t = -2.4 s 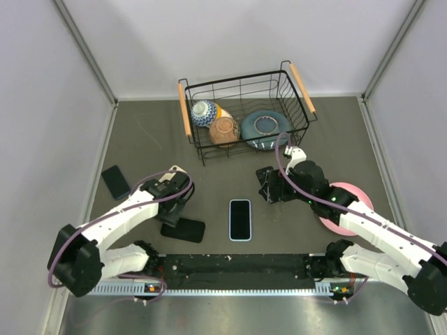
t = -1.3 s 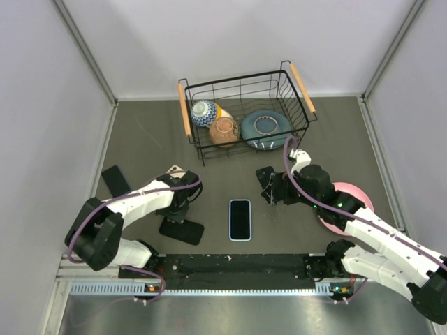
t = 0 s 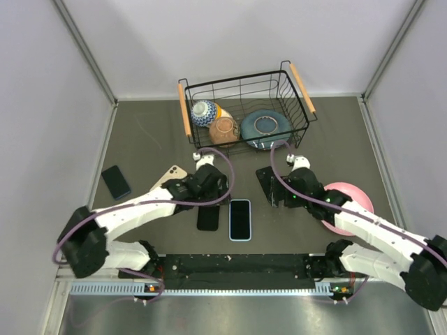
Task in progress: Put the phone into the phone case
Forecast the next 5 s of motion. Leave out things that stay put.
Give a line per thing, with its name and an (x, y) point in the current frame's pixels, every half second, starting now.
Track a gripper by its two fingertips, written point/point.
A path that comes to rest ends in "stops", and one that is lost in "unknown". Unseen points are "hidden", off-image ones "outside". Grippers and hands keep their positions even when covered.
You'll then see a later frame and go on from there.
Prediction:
black phone: (270, 184) (270, 184) (270, 184) (270, 184) (270, 187) (270, 194) (267, 198) (265, 202) (251, 198) (237, 194) (227, 191)
robot's left gripper: (208, 199)/(229, 198) (189, 185)/(211, 185) (177, 191)/(198, 191) (182, 193)/(202, 193) (190, 196)/(208, 195) (211, 198)/(226, 198) (239, 189)/(253, 188) (252, 193)/(261, 192) (262, 191)/(262, 191) (235, 183)/(236, 183) (217, 175)/(217, 175)
robot's right gripper: (271, 198)/(293, 195) (263, 189)/(286, 183) (263, 196)/(284, 189) (263, 196)/(284, 189) (265, 194)/(280, 190) (266, 205)/(281, 203) (262, 210)/(275, 211) (262, 209)/(274, 210) (262, 209)/(276, 209) (262, 199)/(276, 198) (233, 202)/(245, 194)

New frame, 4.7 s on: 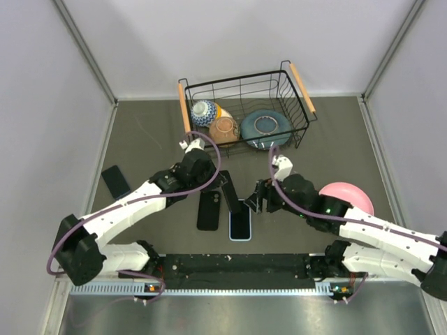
black phone: (230, 192) (223, 190) (215, 189) (210, 187) (219, 187) (240, 192) (246, 190) (244, 193) (232, 201) (220, 207) (214, 212)
robot's left gripper: (224, 181)/(224, 180) (213, 178)/(213, 177) (208, 180)/(209, 180) (204, 182)/(210, 177) (188, 180)/(204, 172) (185, 197)/(198, 193) (195, 203)/(200, 202) (197, 214)/(197, 214) (188, 209)/(191, 207) (185, 215)/(185, 215) (190, 217)/(190, 217)
robot's right gripper: (246, 200)/(260, 195) (225, 205)/(236, 196) (219, 206)/(230, 196) (224, 200)/(224, 200) (229, 208)/(229, 208) (247, 208)/(247, 208) (255, 207)/(255, 207) (251, 209)/(251, 208) (235, 216)/(236, 216) (220, 219)/(220, 219) (215, 226)/(216, 226)

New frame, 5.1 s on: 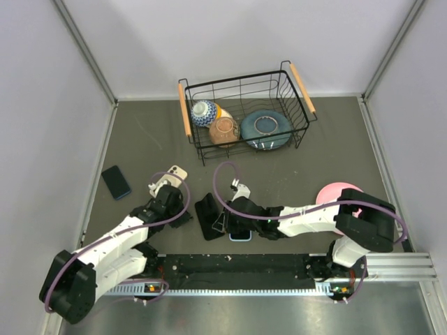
robot's left gripper: (191, 217)/(191, 217) (195, 217)/(195, 217) (196, 215)/(196, 215) (196, 214)/(196, 214) (197, 215)/(197, 215) (196, 215)/(196, 215) (195, 218)/(195, 218) (189, 211)/(198, 208) stops
robot's right gripper: (214, 226)/(215, 226) (211, 227)/(216, 227) (211, 224)/(216, 223) (210, 222)/(211, 222) (209, 223)/(209, 223) (207, 224)/(208, 224) (209, 224)/(213, 225) (210, 219)/(221, 219) (209, 216)/(225, 214) (203, 216)/(219, 213) (204, 213)/(217, 214)

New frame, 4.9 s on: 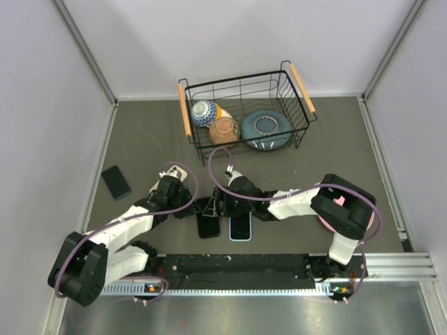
black phone case: (207, 218) (210, 219) (210, 220) (209, 221) (209, 221) (209, 221) (209, 221) (208, 221) (210, 221) (212, 219) (220, 212)
black phone: (207, 218) (210, 219) (210, 220) (209, 221) (209, 221) (209, 221) (209, 221) (208, 221) (210, 221) (212, 219) (220, 212)
robot's left gripper: (197, 211)/(200, 210) (198, 214)/(200, 213) (198, 217)/(200, 216) (198, 217)/(200, 216) (199, 217)/(200, 216) (197, 218)/(202, 215) (199, 217)/(202, 215) (199, 217)/(203, 215) (199, 217)/(205, 215) (200, 218)/(207, 215) (201, 203)/(211, 202)
robot's right gripper: (204, 214)/(217, 214) (206, 211)/(218, 214) (206, 212)/(216, 214) (209, 213)/(215, 215) (207, 213)/(215, 214) (208, 213)/(214, 215) (208, 214)/(213, 215) (210, 214)/(212, 214) (211, 214)/(213, 215) (213, 215)/(214, 215) (223, 200)/(224, 200)

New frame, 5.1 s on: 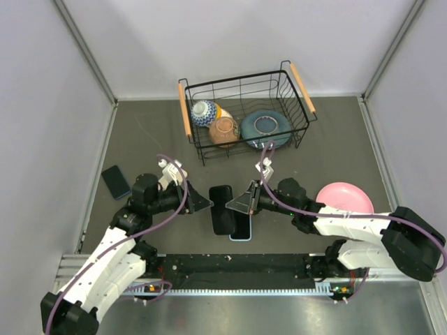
black phone case: (223, 210) (220, 212) (220, 212) (220, 210) (219, 208) (218, 211) (218, 223) (219, 224) (219, 222) (219, 218) (220, 213)
black phone: (223, 210) (220, 212) (220, 212) (220, 210) (219, 208) (218, 211) (218, 223) (219, 224) (219, 222) (219, 218) (220, 213)
robot's left gripper: (204, 203)/(213, 203) (214, 205)/(217, 205) (217, 206)/(217, 206) (217, 204)/(217, 204) (216, 203)/(216, 203) (215, 204)/(215, 204) (216, 216)/(217, 216) (217, 218)/(217, 218) (217, 216)/(217, 216) (217, 211)/(217, 211) (217, 204)/(218, 204)
robot's right gripper: (227, 204)/(227, 204) (224, 204)/(224, 204) (223, 209)/(225, 207) (229, 224)/(230, 223) (228, 226)/(228, 226) (229, 220)/(232, 219) (229, 211)/(236, 207) (225, 205)/(229, 202) (228, 200)/(228, 200) (225, 207)/(232, 201) (227, 217)/(228, 217)

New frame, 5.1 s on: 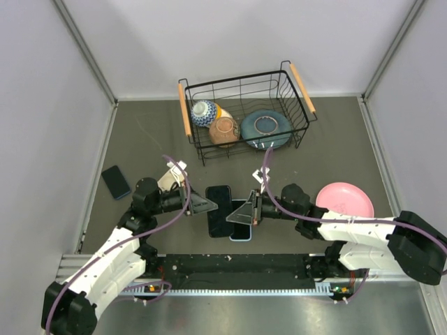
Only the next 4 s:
black phone case: (220, 211) (242, 212) (268, 212) (274, 210) (277, 208) stops
black phone: (220, 211) (242, 212) (268, 212) (274, 210) (277, 208) stops
robot's left gripper: (217, 205)/(217, 205) (212, 203)/(218, 203) (203, 198)/(215, 198) (198, 198)/(212, 198) (188, 195)/(204, 192) (162, 190)/(180, 178) (150, 189)/(165, 175) (150, 173)/(167, 162) (157, 180)/(173, 169)
robot's right gripper: (227, 218)/(227, 218) (241, 215)/(241, 215) (275, 216)/(275, 216) (280, 213)/(281, 214) (284, 209)/(288, 210) (287, 203)/(292, 204) (284, 208)/(285, 208) (277, 198)/(287, 201) (275, 199)/(290, 202)

